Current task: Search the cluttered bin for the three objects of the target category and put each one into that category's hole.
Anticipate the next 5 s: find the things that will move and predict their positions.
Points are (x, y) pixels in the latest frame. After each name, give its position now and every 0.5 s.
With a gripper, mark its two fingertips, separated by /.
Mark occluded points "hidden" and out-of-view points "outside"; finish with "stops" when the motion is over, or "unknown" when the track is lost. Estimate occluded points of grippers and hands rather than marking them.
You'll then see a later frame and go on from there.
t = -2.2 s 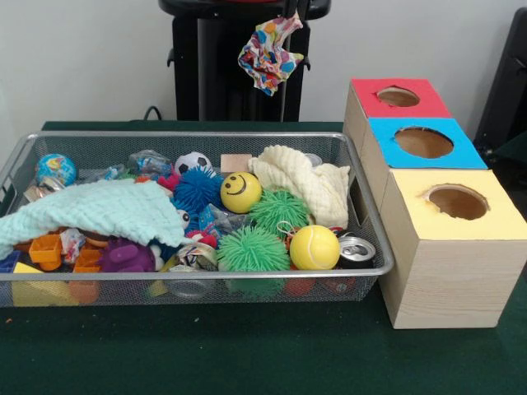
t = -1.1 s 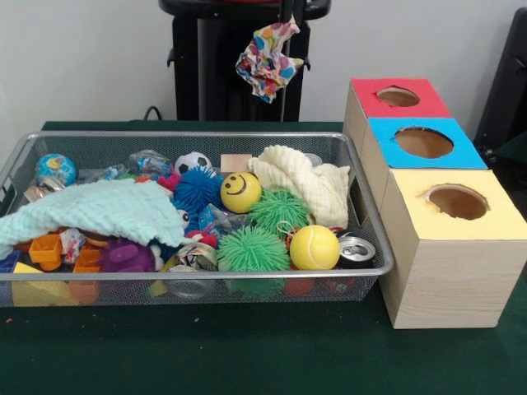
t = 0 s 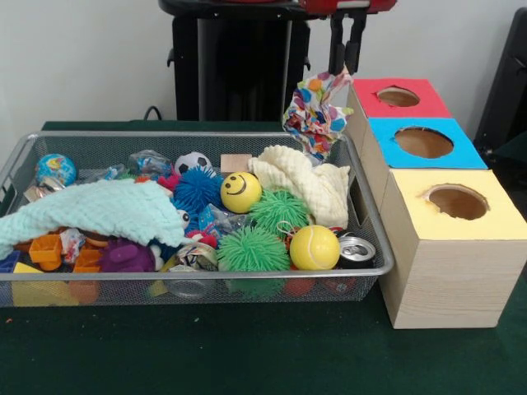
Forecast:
crumpled polka-dot paper: (316, 114) (323, 128) (355, 113) (419, 91) (433, 113) (433, 146) (422, 184) (419, 204) (431, 189) (454, 161) (446, 148)
gripper: (343, 78)/(343, 78) (350, 90)/(350, 90) (396, 62)/(396, 62) (474, 35)/(474, 35) (493, 61)/(493, 61) (467, 109)/(467, 109) (455, 147)/(455, 147) (455, 163)/(455, 163) (473, 144)/(473, 144) (493, 111)/(493, 111) (481, 104)/(481, 104)

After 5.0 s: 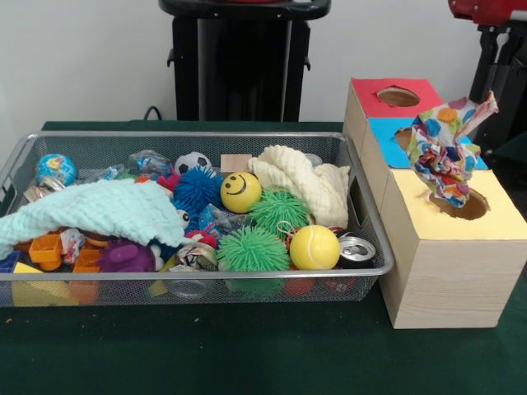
crumpled polka-dot paper: (446, 148) (441, 157) (442, 161) (454, 174) (449, 197) (451, 205) (456, 204) (459, 209) (461, 214) stops
gripper: (484, 102)/(484, 102) (474, 112)/(474, 112) (476, 116)/(476, 116) (485, 132)/(485, 132) (479, 172)/(479, 172) (459, 215)/(459, 215) (455, 228)/(455, 228) (457, 245)/(457, 245) (461, 253)/(461, 253) stops

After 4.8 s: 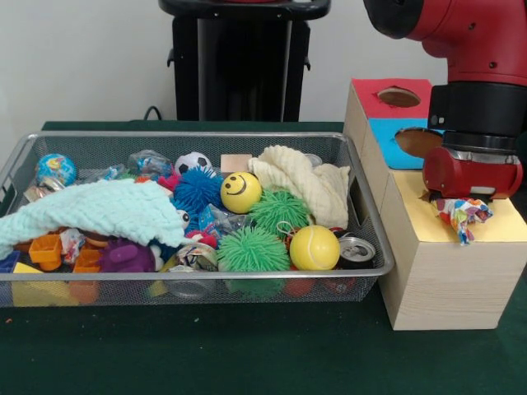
crumpled polka-dot paper: (461, 215) (460, 215) (460, 215) (461, 215) (461, 215) (461, 215) (460, 215) (458, 213) (454, 210) stops
gripper: (461, 255)/(461, 255) (462, 255)/(458, 255) (462, 255)/(458, 256) (458, 256)/(458, 256) (458, 255)/(458, 255) (461, 256)/(456, 256) (461, 256)/(456, 256) (457, 251)/(452, 251) (451, 239)/(446, 239) (452, 236)/(447, 236) (452, 235)/(447, 235)

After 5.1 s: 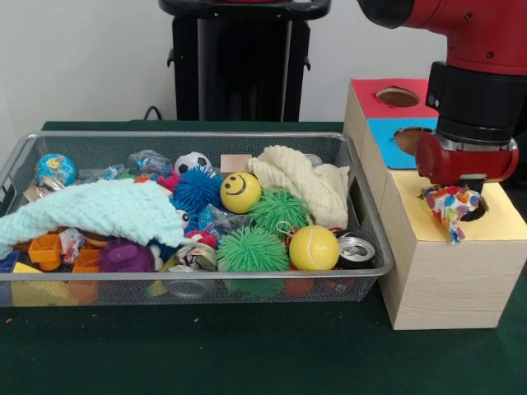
crumpled polka-dot paper: (452, 208) (446, 208) (435, 207) (428, 199) (428, 197) (428, 197) (428, 196) (423, 197) (402, 209) (387, 219) (346, 225)
gripper: (452, 235)/(447, 235) (454, 226)/(449, 226) (455, 197)/(446, 198) (443, 186)/(408, 185) (432, 185)/(398, 184) (432, 186)/(397, 184) (422, 188)/(387, 186) (401, 200)/(367, 199) (400, 229)/(367, 229) (396, 237)/(367, 236) (382, 237)/(382, 237)

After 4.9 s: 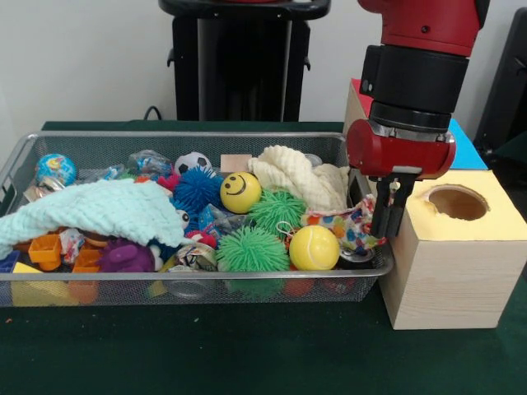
crumpled polka-dot paper: (347, 225) (341, 223) (351, 220) (351, 219) (352, 219) (352, 218) (354, 215) (351, 213) (357, 209) (360, 207) (356, 211)
gripper: (382, 237)/(382, 237) (382, 237)/(382, 237) (371, 238)/(371, 238) (365, 236)/(332, 235) (358, 232)/(326, 231) (353, 226)/(322, 226) (332, 233)/(301, 233) (323, 241)/(293, 241) (345, 228)/(318, 227) (361, 216)/(335, 213) (356, 214)/(356, 214)

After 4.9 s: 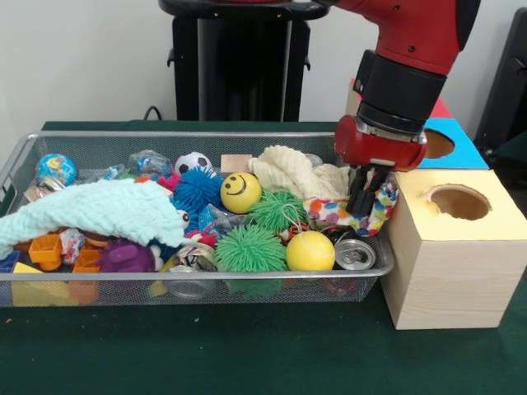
crumpled polka-dot paper: (357, 209) (353, 215) (351, 218) stops
gripper: (359, 215)/(350, 214) (354, 215)/(354, 215) (339, 226)/(339, 226) (336, 217)/(335, 216) (356, 215)/(322, 211) (373, 217)/(337, 214) (390, 223)/(352, 221) (389, 223)/(352, 220) (383, 220)/(348, 218) (385, 222)/(351, 220) (373, 232)/(340, 230)

